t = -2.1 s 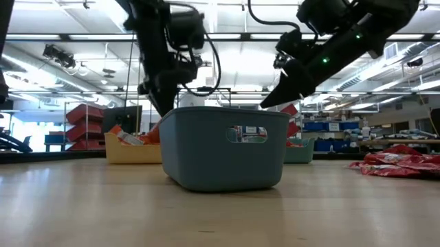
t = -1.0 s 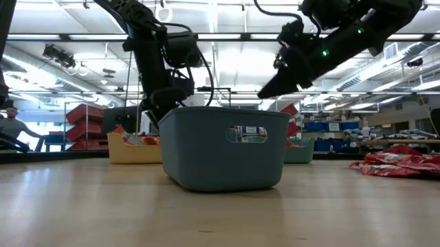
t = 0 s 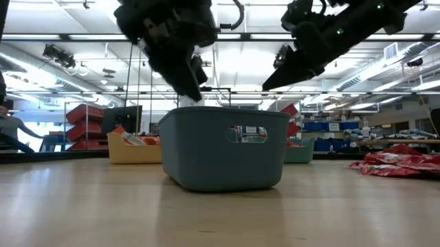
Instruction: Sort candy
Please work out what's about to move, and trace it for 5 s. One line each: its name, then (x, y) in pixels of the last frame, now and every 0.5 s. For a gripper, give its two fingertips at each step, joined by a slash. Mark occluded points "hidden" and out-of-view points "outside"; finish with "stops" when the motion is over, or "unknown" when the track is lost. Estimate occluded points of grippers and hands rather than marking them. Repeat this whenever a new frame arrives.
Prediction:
red candy packet: (395, 154) (395, 154) (395, 154) (395, 154) (395, 154) (395, 154) (395, 154) (395, 154) (378, 140) (356, 122) (293, 132)
robot's left gripper: (198, 101)/(197, 101) (193, 133)/(193, 133) (193, 124)/(192, 122) (191, 141)/(187, 133) (208, 144)/(207, 144) (219, 138)/(220, 138) (222, 129)/(222, 131) (227, 115)/(227, 116) (201, 74)/(199, 71) (182, 63)/(181, 61) (172, 61)/(171, 61)
robot's right gripper: (264, 87)/(265, 87) (277, 81)/(277, 81) (278, 72)/(278, 73) (279, 73)/(279, 74) (282, 77)/(282, 78) (288, 88)/(288, 89) (314, 94)/(311, 96) (410, 145)/(386, 138) (410, 168)/(394, 163) (356, 124)/(355, 124) (239, 95)/(239, 96)

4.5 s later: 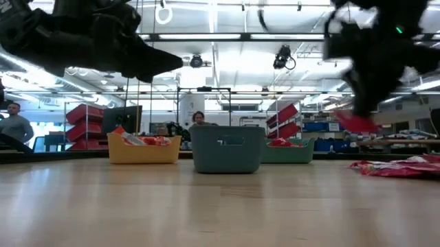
red candy packet: (356, 122) (293, 132) (229, 143) hidden hidden hidden hidden hidden hidden hidden hidden
red candy packet: (377, 165) (377, 165) (377, 165) (377, 165) (377, 165) (377, 165) (328, 134) (237, 89) (234, 118) (232, 148) (232, 148)
robot's left gripper: (182, 63)/(181, 61) (172, 61)/(171, 61) (171, 63)/(171, 62) (171, 64)/(171, 64) (171, 66)/(171, 66) (171, 66)/(171, 66) (171, 66)/(171, 66) (171, 67)/(171, 67) (170, 69)/(170, 69) (170, 70)/(170, 70) (170, 73)/(170, 72)
robot's right gripper: (356, 124)/(355, 124) (239, 95)/(239, 96) (221, 123)/(222, 123) (265, 117)/(266, 118) (362, 161)/(361, 156) (369, 174)/(371, 168) (318, 133)/(318, 133) (230, 85)/(230, 85) (218, 136)/(219, 136) (228, 112)/(233, 118) (372, 141)/(371, 135)

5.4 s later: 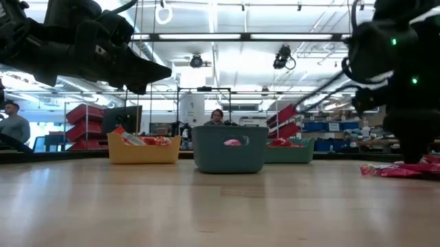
red candy packet: (415, 164) (397, 157) (280, 110) (226, 118) (231, 144) stops
red candy packet: (393, 170) (393, 170) (393, 170) (393, 170) (393, 170) (393, 170) (393, 170) (392, 169) (375, 161) (294, 124) (238, 101)
robot's right gripper: (414, 168)/(416, 155) (396, 163)/(397, 161) (278, 105)/(278, 105) (223, 110)/(223, 110) (220, 146)/(222, 146) (228, 109)/(234, 114) (320, 124)/(318, 125) (386, 162)/(382, 153) (385, 176)/(383, 172) (266, 109)/(267, 110) (231, 92)/(232, 93)

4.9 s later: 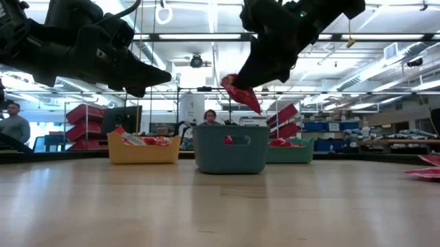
blue-gray plastic basket: (231, 150) (231, 150) (231, 150) (231, 150) (231, 150) (231, 150) (231, 150) (231, 150) (227, 150) (221, 150) (218, 150)
red candy packet: (241, 94) (231, 125) (233, 146) (232, 145) (232, 145) (232, 145) (232, 145) (232, 145) (228, 146) (221, 147) hidden
red candy packet: (433, 172) (433, 172) (433, 172) (433, 172) (433, 172) (433, 172) (434, 165) (371, 125) (251, 125) (225, 142) (220, 143)
robot's right gripper: (234, 89)/(235, 91) (218, 119)/(219, 120) (216, 146)/(220, 146) (230, 97)/(236, 106) (368, 124)/(359, 121) outside outside (353, 124)/(353, 124) (229, 117)/(229, 117) (224, 152)/(227, 151) (217, 137)/(228, 136)

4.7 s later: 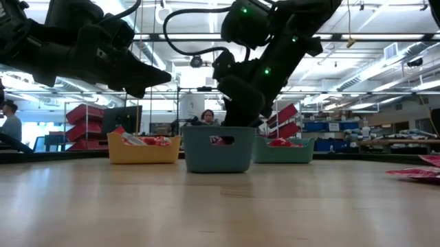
blue-gray plastic basket: (219, 150) (217, 150) (215, 150) (213, 150) stops
red candy packet: (221, 143) (219, 143) (217, 142) (215, 141) stops
robot's right gripper: (220, 144)/(227, 143) (216, 132)/(228, 133) (215, 128)/(223, 130) (208, 142)/(209, 142) (220, 123)/(222, 124) (344, 124)/(337, 127) outside/(432, 159) outside outside outside/(433, 150) (426, 179)/(411, 174)

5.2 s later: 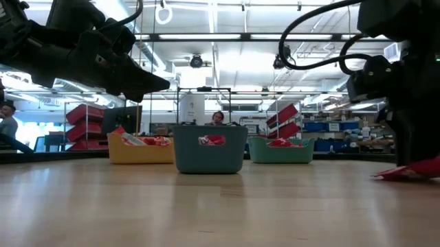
red candy packet: (414, 171) (364, 160) (230, 102) (206, 128) (210, 137) (211, 140) stops
red candy packet: hidden (434, 161) (434, 161) (434, 161) (434, 161) (434, 161) (435, 161) (436, 162) (433, 162) (394, 166) (381, 166)
robot's right gripper: (417, 183)/(408, 181) (363, 140)/(363, 140) (238, 76)/(238, 76) (218, 118)/(218, 118) (218, 119)/(220, 121) (283, 105)/(283, 110) (404, 143)/(402, 138) (438, 158)/(428, 155) outside/(438, 164) (359, 122)/(359, 122) (266, 56)/(266, 56)

